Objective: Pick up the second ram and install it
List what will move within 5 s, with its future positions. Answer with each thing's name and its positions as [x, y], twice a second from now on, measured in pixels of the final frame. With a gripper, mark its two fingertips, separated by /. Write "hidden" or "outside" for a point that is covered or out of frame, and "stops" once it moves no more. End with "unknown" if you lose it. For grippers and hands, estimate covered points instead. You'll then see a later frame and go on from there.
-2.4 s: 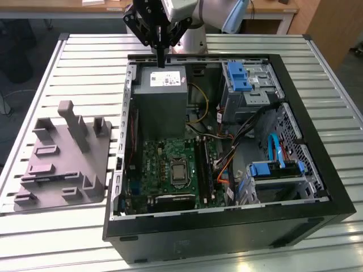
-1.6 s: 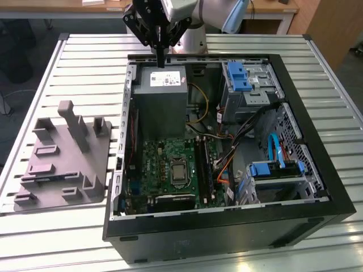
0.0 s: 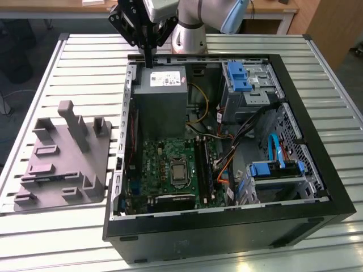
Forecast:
black robot gripper: [148, 67]/[151, 67] [145, 67]/[148, 67] [142, 67]/[146, 67] [139, 68]/[142, 68] [134, 68]/[137, 68] [130, 68]/[133, 68] [126, 68]/[129, 68] [121, 68]/[124, 68] [117, 68]/[120, 68] [114, 69]/[117, 69] [110, 69]/[113, 69]

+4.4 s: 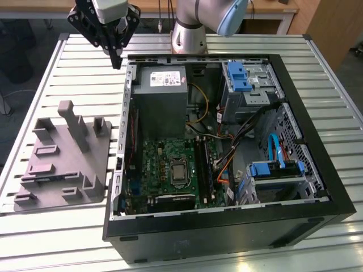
black robot gripper: [115, 69]/[118, 69] [111, 69]/[114, 69] [107, 69]/[109, 69] [101, 69]/[104, 69] [96, 69]/[99, 69] [92, 69]/[95, 69] [87, 69]/[90, 69] [83, 70]/[85, 70] [78, 70]/[80, 70] [73, 70]/[76, 70] [69, 70]/[72, 70]

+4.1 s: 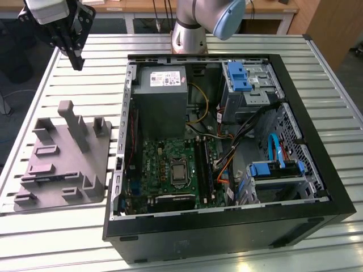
black robot gripper: [77, 70]/[79, 70] [72, 70]/[75, 70] [68, 70]/[71, 70] [64, 70]/[67, 70] [58, 70]/[61, 70] [52, 70]/[55, 70] [47, 71]/[51, 71] [42, 71]/[46, 71] [37, 71]/[41, 71] [32, 71]/[36, 71] [28, 71]/[31, 71]

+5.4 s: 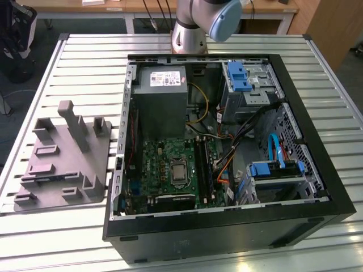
black robot gripper: [25, 71]/[28, 71] [20, 72]/[24, 72] [16, 72]/[20, 72] [14, 73]/[17, 73] [11, 75]/[15, 75] [12, 76]/[15, 76] [13, 78]/[16, 78] [13, 80]/[16, 80] [13, 81]/[16, 81] [13, 83]/[16, 83] [13, 85]/[17, 85]

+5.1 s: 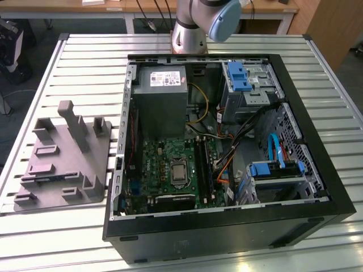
black robot gripper: [14, 85]/[17, 85] [14, 87]/[17, 87] [14, 88]/[17, 88] [14, 90]/[17, 90] [14, 92]/[17, 92] [14, 93]/[17, 93] [14, 94]/[17, 94] [14, 96]/[17, 96] [14, 97]/[17, 97] [14, 99]/[18, 99] [14, 100]/[17, 100]

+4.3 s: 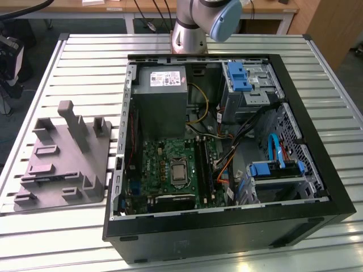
black robot gripper: [14, 98]/[18, 98] [14, 100]/[17, 100] [14, 101]/[17, 101] [14, 103]/[17, 103] [14, 105]/[17, 105] [14, 106]/[17, 106] [14, 107]/[18, 107] [15, 108]/[18, 108] [15, 110]/[18, 110] [15, 112]/[18, 112] [15, 114]/[19, 114]

